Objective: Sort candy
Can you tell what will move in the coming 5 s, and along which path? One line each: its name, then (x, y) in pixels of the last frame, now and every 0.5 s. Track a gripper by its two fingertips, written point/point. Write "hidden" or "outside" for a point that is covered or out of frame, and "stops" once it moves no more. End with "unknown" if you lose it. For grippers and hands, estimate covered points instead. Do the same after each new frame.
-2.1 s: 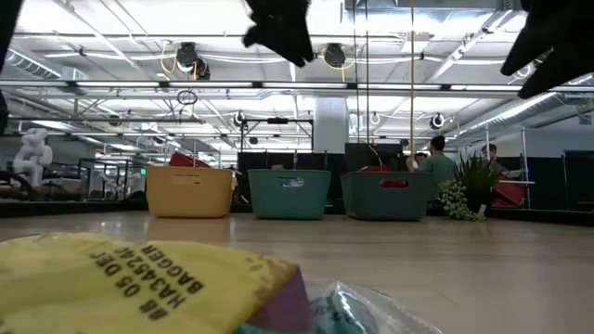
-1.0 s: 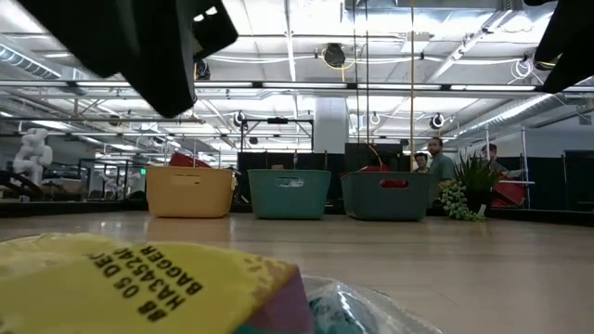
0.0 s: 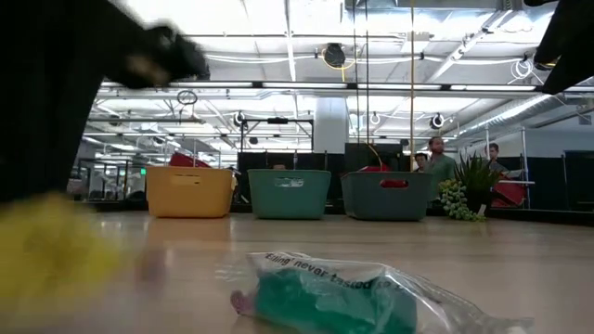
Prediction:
yellow candy packet: (42, 258) (107, 39) (149, 97) (192, 156) (235, 214) stops
robot's left gripper: (17, 214)/(14, 214) (120, 51)/(120, 51) (245, 68)/(245, 68) (214, 126)/(214, 126) (210, 132)/(210, 132) (207, 133)/(208, 133) (206, 134)/(209, 132) (206, 133)/(210, 132) (219, 126)/(222, 123) (245, 127)/(244, 121) (233, 206)/(234, 208)
robot's right gripper: (541, 65)/(548, 92) (542, 65)/(547, 92) (540, 65)/(546, 92) (516, 61)/(530, 88) (503, 64)/(523, 91) (503, 64)/(523, 91) (504, 64)/(524, 92) (505, 67)/(525, 93) (510, 65)/(527, 92) (524, 61)/(535, 90) (523, 57)/(534, 87)

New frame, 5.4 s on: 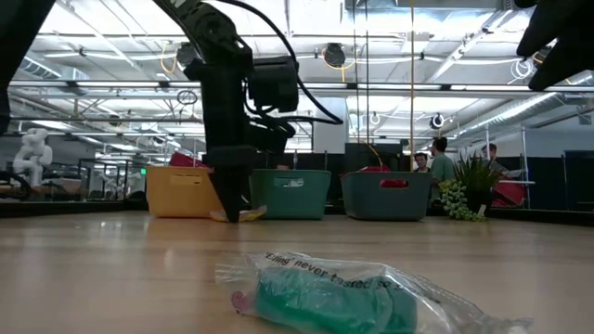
yellow candy packet: (237, 214) (241, 172) (263, 94) (241, 117) (209, 144) (212, 169) (229, 181) stops
robot's left gripper: (227, 229)/(227, 232) (238, 166)/(238, 166) (265, 85)/(265, 85) (255, 105)/(255, 105) (214, 141)/(214, 141) (205, 152)/(206, 151) (204, 152)/(208, 151) (221, 145)/(224, 144) (258, 105)/(256, 100) outside outside
robot's right gripper: (523, 58)/(534, 88) (524, 60)/(534, 89) (523, 59)/(533, 88) (523, 59)/(533, 88) (523, 61)/(533, 89) (523, 61)/(534, 90) (523, 61)/(534, 90) (523, 61)/(534, 90) (523, 58)/(533, 88) (543, 55)/(547, 87) (551, 43)/(553, 80)

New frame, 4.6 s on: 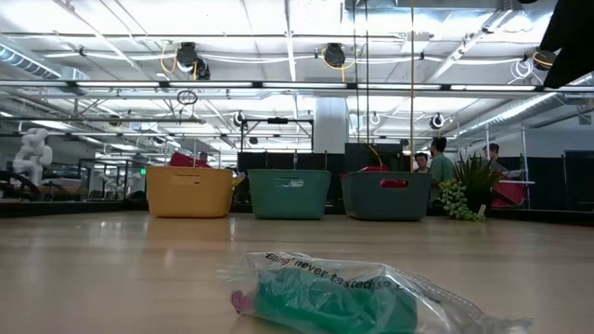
teal candy in clear wrapper: (345, 300) (345, 300) (345, 300) (352, 271) (386, 128) (377, 63) (318, 118) hidden hidden hidden hidden
robot's left gripper: outside outside (367, 33)/outside (331, 236)/(262, 262) (296, 271)/(291, 274) (363, 50)/(363, 50) (305, 134)/(305, 134) (288, 143)/(289, 143) (281, 145)/(284, 145) (311, 124)/(314, 118) (325, 110)/(327, 102)
robot's right gripper: (547, 53)/(550, 86) (556, 43)/(558, 80) (569, 34)/(568, 74) (568, 32)/(567, 73) (582, 15)/(577, 62) (582, 14)/(578, 61) (540, 17)/(546, 60) (496, 25)/(508, 61) (488, 30)/(501, 65) stops

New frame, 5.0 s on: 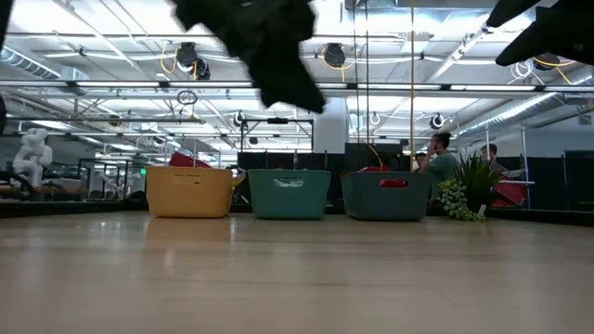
robot's left gripper: (325, 110)/(327, 102) (212, 112)/(206, 103) (180, 111)/(174, 104) (162, 58)/(153, 48) (143, 39)/(132, 27) (142, 79)/(131, 70) (151, 86)/(144, 79) (158, 91)/(154, 85) stops
robot's right gripper: (490, 30)/(499, 63) (490, 28)/(497, 62) (489, 29)/(496, 63) (485, 31)/(493, 64) (485, 30)/(493, 63) (485, 31)/(493, 63) (484, 29)/(492, 62) (484, 28)/(492, 61) (486, 30)/(492, 62) (453, 89)/(455, 111) (395, 111)/(394, 131)

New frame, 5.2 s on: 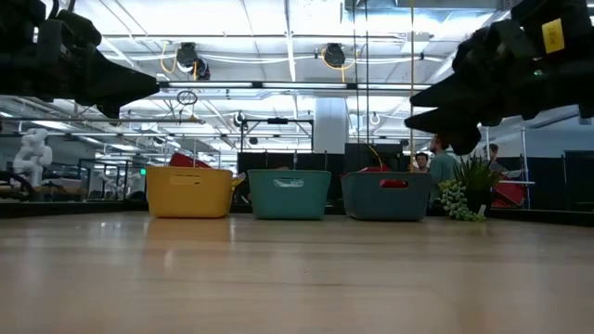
robot's right gripper: (406, 106)/(402, 125) (437, 77)/(428, 96) (466, 64)/(454, 84) (471, 75)/(459, 92) (469, 90)/(457, 102) stops

